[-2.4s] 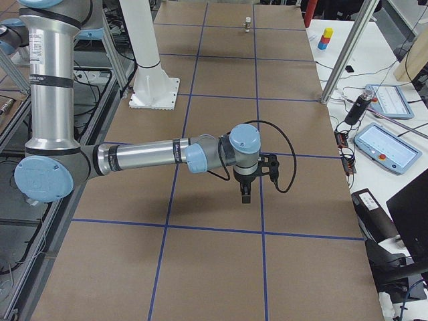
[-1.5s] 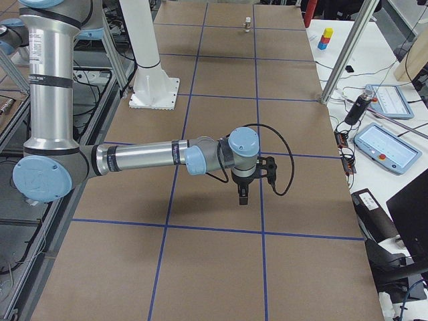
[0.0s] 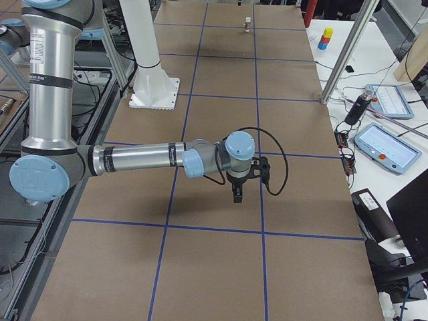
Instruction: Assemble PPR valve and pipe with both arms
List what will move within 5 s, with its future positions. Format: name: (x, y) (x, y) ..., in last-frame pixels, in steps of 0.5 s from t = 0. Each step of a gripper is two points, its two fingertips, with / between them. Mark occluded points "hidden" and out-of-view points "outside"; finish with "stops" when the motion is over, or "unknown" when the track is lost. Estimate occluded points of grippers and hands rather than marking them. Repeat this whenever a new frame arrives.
white and brass PPR valve: (247, 25) (247, 25) (247, 25) (247, 25) (247, 25) (247, 25) (247, 25) (248, 25) (249, 24) (255, 19) (252, 41)
robot's left gripper: (242, 4)/(241, 9) (245, 12)/(244, 19) (245, 16)/(244, 22) (247, 18)/(246, 24) (247, 19)/(247, 24) (247, 21)/(246, 24) (247, 21)/(246, 24) (247, 21)/(246, 24) (248, 20)/(248, 22) (253, 15)/(253, 17) (252, 32)/(253, 34)

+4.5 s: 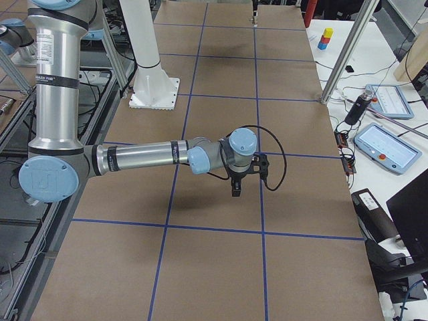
white and brass PPR valve: (255, 19) (252, 41) (249, 63) (246, 81) (245, 86) (243, 90) stops
robot's left gripper: (253, 15)/(253, 17) (253, 31)/(253, 33) (246, 63)/(247, 66) (244, 82)/(245, 85) (242, 84)/(244, 88) (242, 85)/(243, 89) (241, 84)/(243, 90) (243, 79)/(245, 85) (242, 57)/(243, 63) (239, 51)/(240, 56) (239, 50)/(240, 56)
robot's right gripper: (234, 172)/(235, 193) (234, 172)/(235, 193) (234, 172)/(235, 192) (235, 171)/(235, 191) (235, 170)/(235, 191) (235, 171)/(235, 191) (235, 171)/(235, 191) (234, 166)/(234, 186) (230, 152)/(230, 169) (221, 145)/(219, 160) (218, 147)/(216, 161)

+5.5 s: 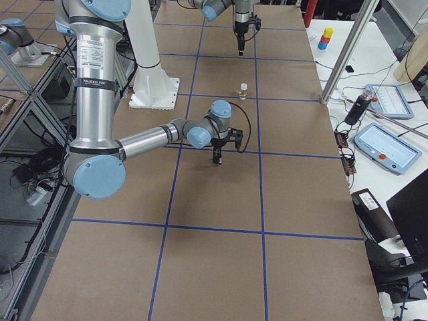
small metal pipe fitting: (219, 159) (219, 159) (221, 158) (224, 155) (228, 150) (241, 109) (242, 99) (243, 89) (243, 80) stops
robot's left gripper: (239, 50)/(240, 56) (239, 51)/(240, 56) (239, 51)/(240, 57) (239, 51)/(240, 57) (239, 48)/(239, 54) (241, 36)/(240, 42) (244, 22)/(242, 28) (243, 19)/(241, 25) stops
robot's right gripper: (218, 150)/(216, 163) (218, 152)/(216, 163) (218, 156)/(217, 161) (220, 156)/(219, 161) (230, 142)/(229, 146) (240, 105)/(239, 108) (243, 80)/(242, 83) (243, 75)/(241, 78) (244, 77)/(242, 80) stops

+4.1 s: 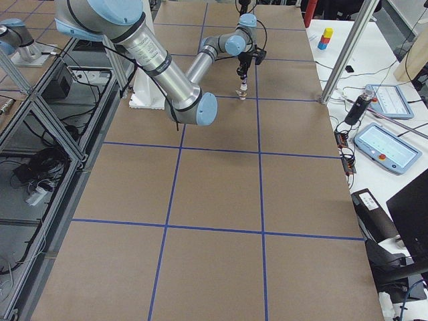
robot's left gripper: (243, 19)/(241, 25) (243, 19)/(241, 26) (243, 19)/(241, 26) (243, 19)/(241, 25) (243, 18)/(241, 25) (243, 18)/(241, 25) (243, 18)/(241, 25) (243, 18)/(241, 25) (243, 18)/(241, 25) (242, 15)/(240, 21) (241, 4)/(238, 10)
robot's right gripper: (244, 77)/(242, 80) (244, 79)/(242, 81) (243, 79)/(241, 82) (243, 81)/(241, 83) (243, 81)/(241, 84) (244, 81)/(242, 84) (244, 81)/(241, 85) (246, 78)/(240, 86) (246, 76)/(239, 86) (241, 92)/(236, 104) (242, 126)/(241, 141)

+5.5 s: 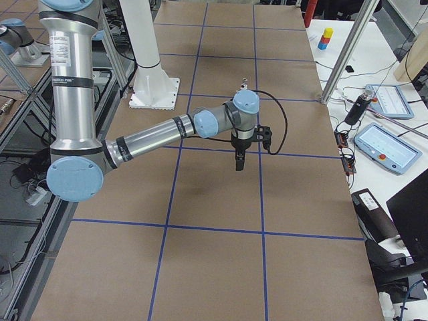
robot's right gripper: (238, 156)/(238, 174) (234, 174)/(234, 194) (235, 173)/(235, 195) (239, 170)/(238, 191) (238, 172)/(238, 193) (236, 175)/(237, 196) (237, 174)/(238, 196) (234, 174)/(234, 196) (234, 175)/(234, 197) stops

